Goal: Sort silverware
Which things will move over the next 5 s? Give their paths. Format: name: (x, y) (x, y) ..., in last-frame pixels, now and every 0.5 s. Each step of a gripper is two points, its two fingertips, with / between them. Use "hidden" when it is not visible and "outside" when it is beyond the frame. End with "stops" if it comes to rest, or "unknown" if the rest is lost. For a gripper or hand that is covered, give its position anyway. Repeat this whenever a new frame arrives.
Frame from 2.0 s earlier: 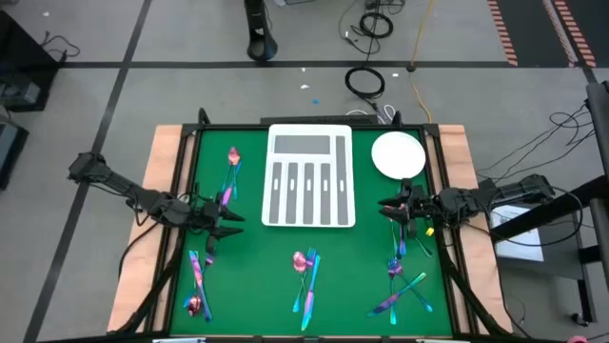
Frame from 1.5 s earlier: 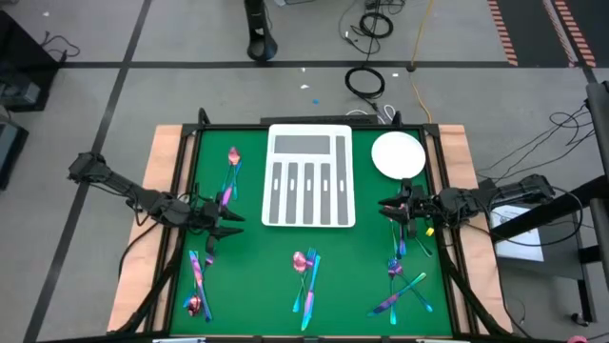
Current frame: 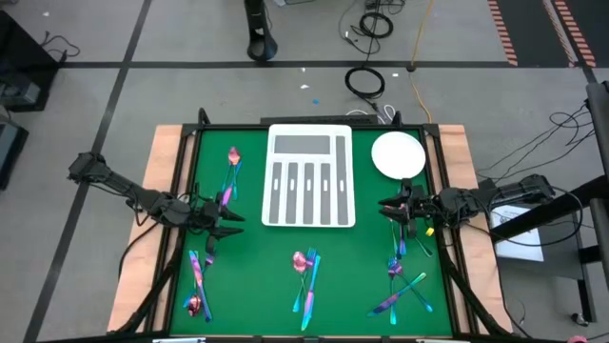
robot's left gripper: (245, 221)/(244, 232) (245, 221)/(244, 232) (245, 217)/(242, 226) (245, 215)/(242, 223) (250, 216)/(250, 226) (261, 237)/(262, 248) (237, 262)/(241, 271) (202, 286)/(210, 292) (187, 290)/(198, 292) (194, 293)/(204, 295) (198, 292)/(209, 294)
robot's right gripper: (378, 211)/(378, 204) (378, 211)/(378, 204) (378, 210)/(378, 203) (382, 199)/(381, 193) (379, 198)/(378, 192) (360, 211)/(359, 202) (325, 236)/(323, 227) (322, 254)/(320, 244) (327, 262)/(325, 253) stops

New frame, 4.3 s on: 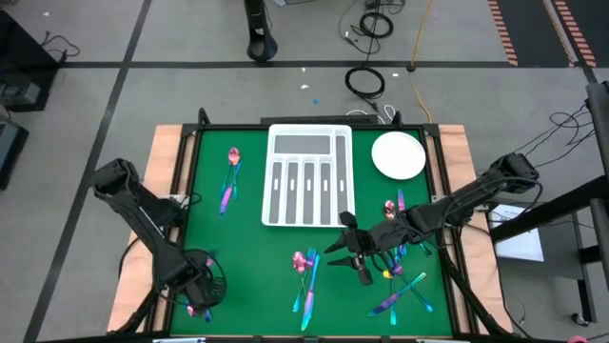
iridescent table knife: (200, 284) (200, 284) (200, 284) (202, 285) (207, 285) (209, 281) (223, 273) (243, 245) (259, 208) (273, 186) (273, 183)
robot's left gripper: (190, 292)/(201, 294) (197, 293)/(208, 295) (198, 290)/(208, 291) (198, 290)/(207, 292) (202, 289)/(206, 290) (208, 284)/(211, 285) (223, 280)/(226, 280) (245, 249)/(248, 249) (263, 206)/(266, 206) (271, 189)/(274, 188) (273, 188)/(276, 188)
robot's right gripper: (327, 263)/(325, 253) (328, 263)/(325, 253) (327, 263)/(325, 253) (327, 263)/(325, 253) (327, 263)/(325, 253) (328, 263)/(325, 253) (328, 263)/(326, 253) (328, 263)/(326, 253) (327, 254)/(325, 245) (327, 239)/(326, 229) (328, 235)/(327, 226)

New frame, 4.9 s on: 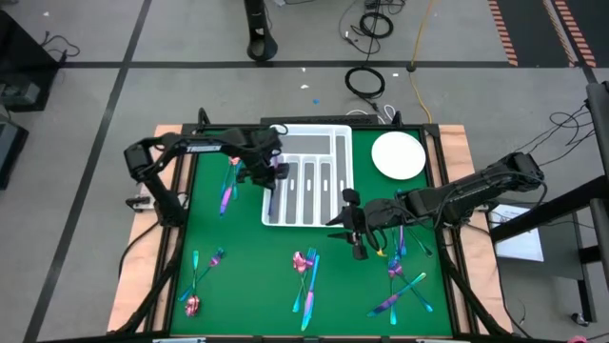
robot's left gripper: (272, 188)/(275, 188) (273, 190)/(276, 190) (274, 195)/(277, 195) (275, 193)/(281, 193) (253, 173)/(260, 175) (220, 176)/(227, 179) (226, 176)/(231, 181) (226, 177)/(231, 182) (225, 178)/(231, 184) stops

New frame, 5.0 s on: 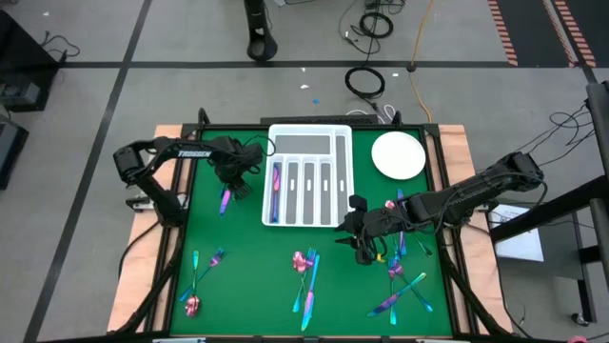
iridescent table knife: (229, 190) (226, 188) (226, 188) (226, 188) (227, 187) (227, 188) (226, 188) (224, 188) (221, 190) (217, 194) (220, 190)
robot's left gripper: (227, 181)/(232, 187) (227, 183)/(231, 189) (228, 184)/(233, 189) (228, 183)/(233, 188) (228, 183)/(232, 187) (230, 183)/(231, 185) (230, 183)/(232, 184) (229, 184)/(231, 185) (222, 187)/(224, 189) (218, 193)/(220, 195) (223, 185)/(225, 187)

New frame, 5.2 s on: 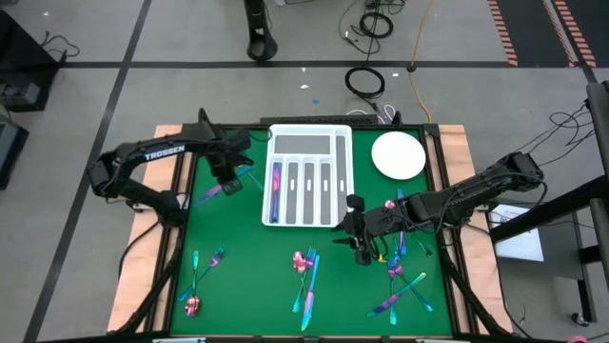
iridescent table knife: (222, 187) (241, 174) (255, 171) (265, 174) (272, 178) (274, 184) (276, 190) stops
robot's left gripper: (229, 180)/(230, 183) (249, 169)/(248, 172) (263, 170)/(261, 173) (268, 175)/(265, 175) (273, 182)/(270, 182) (275, 189)/(272, 189) (279, 188)/(274, 189) (290, 175)/(282, 179) (281, 178)/(279, 188) (265, 200)/(264, 211) (282, 225)/(280, 236)
robot's right gripper: (333, 241)/(332, 231) (331, 232)/(331, 223) (330, 225)/(331, 216) (332, 222)/(333, 214) (333, 224)/(334, 216) (331, 226)/(332, 217) (331, 226)/(332, 218) (330, 226)/(331, 218) (331, 224)/(332, 216) (354, 237)/(355, 229) (374, 248)/(378, 241)

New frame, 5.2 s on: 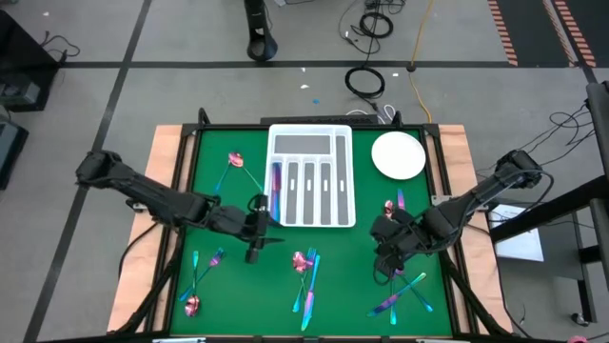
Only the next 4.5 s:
iridescent table knife: (402, 221) (402, 221) (402, 221) (402, 221) (402, 221) (401, 221) (399, 218) (388, 210) (367, 204) (360, 199)
robot's left gripper: (288, 229)/(286, 240) (307, 232)/(306, 243) (349, 229)/(348, 240) (351, 225)/(350, 236) (351, 223)/(350, 233) (350, 223)/(349, 233) (350, 223)/(349, 234) (349, 222)/(348, 232) (353, 204)/(356, 211) (354, 198)/(358, 205)
robot's right gripper: (374, 250)/(378, 243) (380, 244)/(385, 237) (407, 230)/(414, 226) (403, 228)/(410, 225) (398, 230)/(405, 228) (398, 230)/(405, 228) (401, 228)/(401, 228) (387, 216)/(387, 216) (367, 209)/(367, 209) (361, 205)/(361, 205)

